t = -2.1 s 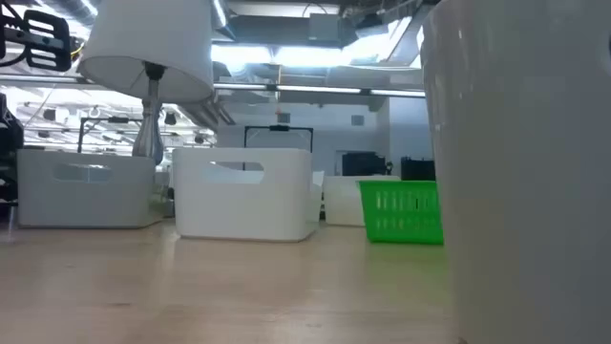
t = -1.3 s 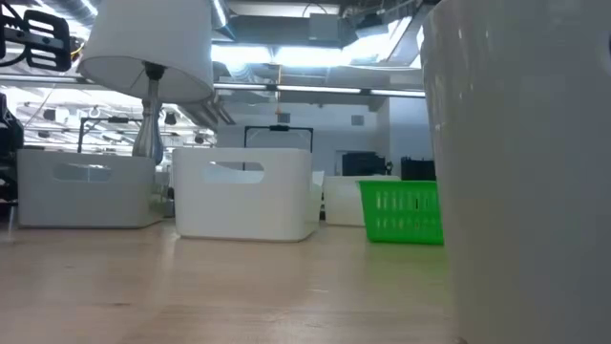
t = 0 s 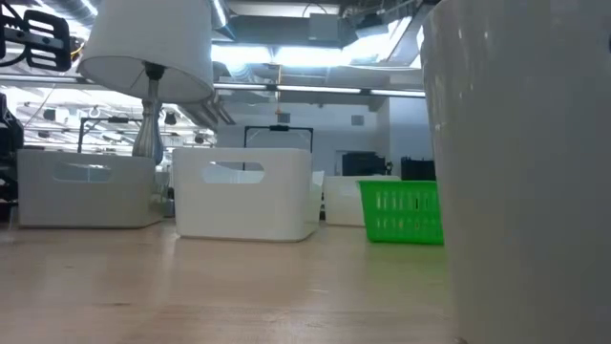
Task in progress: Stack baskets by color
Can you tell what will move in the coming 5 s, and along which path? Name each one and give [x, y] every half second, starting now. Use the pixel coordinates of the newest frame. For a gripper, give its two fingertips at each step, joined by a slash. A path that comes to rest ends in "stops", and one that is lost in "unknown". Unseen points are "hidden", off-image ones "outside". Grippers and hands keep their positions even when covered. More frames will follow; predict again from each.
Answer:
white plastic basket with handle slots: [362, 201] [362, 201] [362, 201] [362, 201] [362, 201] [362, 201] [362, 199] [360, 193] [368, 102] [412, 85] [453, 103]
robot's right gripper: [493, 21]/[493, 21] [463, 15]/[463, 15] [475, 55]/[475, 60] [435, 62]/[428, 70] [402, 110]/[398, 117] [383, 155]/[382, 160] [377, 190]/[378, 192] [381, 193]/[381, 193] [402, 105]/[402, 106] [459, 73]/[459, 73] [520, 100]/[520, 100]

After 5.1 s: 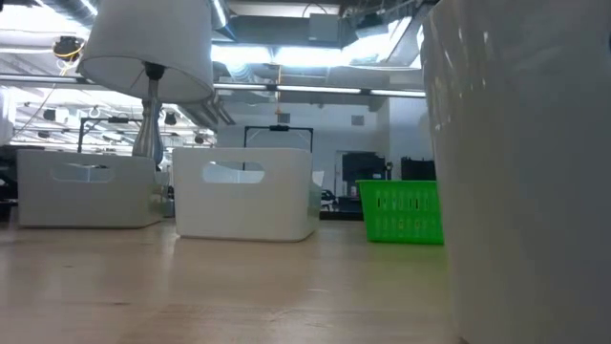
white plastic basket with handle slots: [461, 107] hidden [453, 175] [455, 186] [456, 192] stops
robot's right gripper: [531, 108]/[531, 108] [554, 147]/[554, 147] [525, 155]/[524, 155] [515, 154]/[509, 155] [474, 106]/[470, 109] [439, 39]/[433, 46] [427, 36]/[424, 40] stops

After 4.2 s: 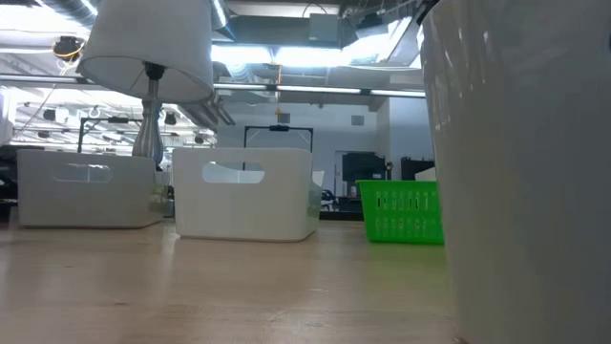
white plastic basket with handle slots: [246, 194] [246, 194] [246, 194] [246, 194] [246, 194] [246, 194] [280, 155] [323, 107] [366, 59] [392, 63] [402, 68]
robot's left gripper: outside outside [224, 22]/[215, 13] [224, 77]/[215, 70] [238, 122]/[231, 117] [241, 164]/[234, 162] [233, 208]/[231, 208] [294, 120]/[294, 120] [380, 51]/[380, 51] [441, 56]/[441, 56] [419, 50]/[419, 50]
robot's right gripper: [425, 36]/[422, 39] [425, 36]/[422, 39] [425, 35]/[422, 39] [428, 23]/[424, 28] [434, 23]/[429, 27] [436, 24]/[432, 29] [438, 22]/[433, 26] outside [467, 14]/[464, 16] [494, 32]/[495, 34] [524, 62]/[525, 63]

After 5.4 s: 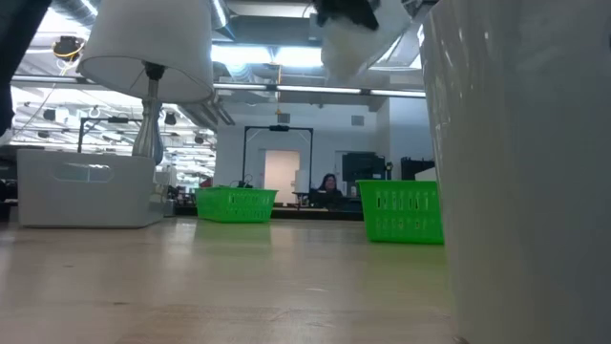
white plastic basket with handle slots: [456, 192] [456, 192] [455, 190] [425, 188] [418, 188] [418, 188] [418, 188] [418, 188] [417, 188] [408, 188] [400, 188]
white plastic basket with handle slots: [366, 33] [342, 6] [337, 10] [330, 13] [324, 18] [333, 25] [371, 46] [407, 85] [414, 129] [404, 150] [398, 150]
white plastic basket with handle slots: hidden hidden [453, 203] [424, 202] [417, 202] [417, 202] [417, 202] [417, 202] [416, 202] [407, 202] [400, 202]
robot's left gripper: [379, 24]/[379, 24] outside outside [340, 3]/[340, 3] [327, 17]/[327, 17] [333, 18]/[333, 18] [374, 43]/[374, 43] [417, 90]/[417, 90] [418, 134]/[418, 134] [388, 167]/[388, 167] [383, 171]/[383, 171]
robot's right gripper: [504, 80]/[506, 80] [464, 142]/[465, 142] [440, 187]/[441, 187] [391, 183]/[392, 183] [405, 89]/[405, 91] [441, 2]/[440, 5] outside outside stops

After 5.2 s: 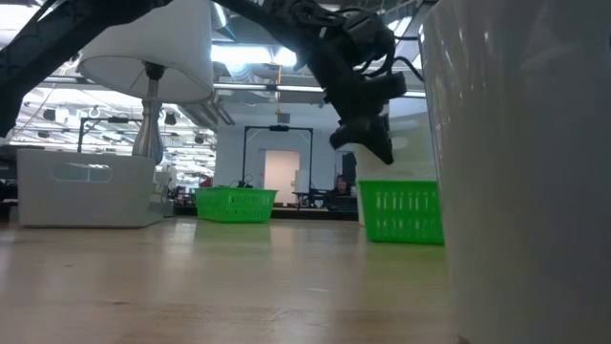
white plastic basket with handle slots: [399, 188] [399, 188] [400, 188] [397, 188] [388, 187] [386, 187] [382, 187] stops
white plastic basket with handle slots: [397, 148] [396, 150] [396, 152] [393, 151] [386, 138] [382, 143] [379, 145] [378, 147] [380, 150] [379, 168] [379, 172]
white plastic basket with handle slots: [399, 202] [400, 202] [401, 202] [398, 202] [388, 202] [386, 202] [382, 202] stops
robot's left gripper: [386, 171]/[386, 171] [386, 172]/[386, 172] [385, 173]/[385, 174] [382, 173]/[382, 173] [386, 144]/[386, 144] [381, 149]/[380, 149] [380, 149]/[380, 149] [380, 150]/[379, 150] [383, 148]/[383, 148] [382, 148]/[382, 148] [378, 113]/[378, 113]

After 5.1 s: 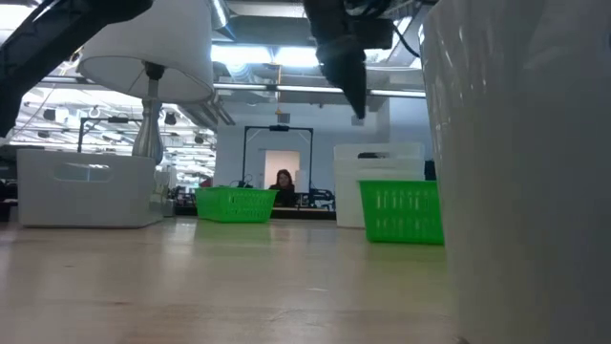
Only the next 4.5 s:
robot's left gripper: [364, 117]/[364, 117] [328, 112]/[329, 110] [287, 55]/[289, 52] outside outside outside outside outside outside outside

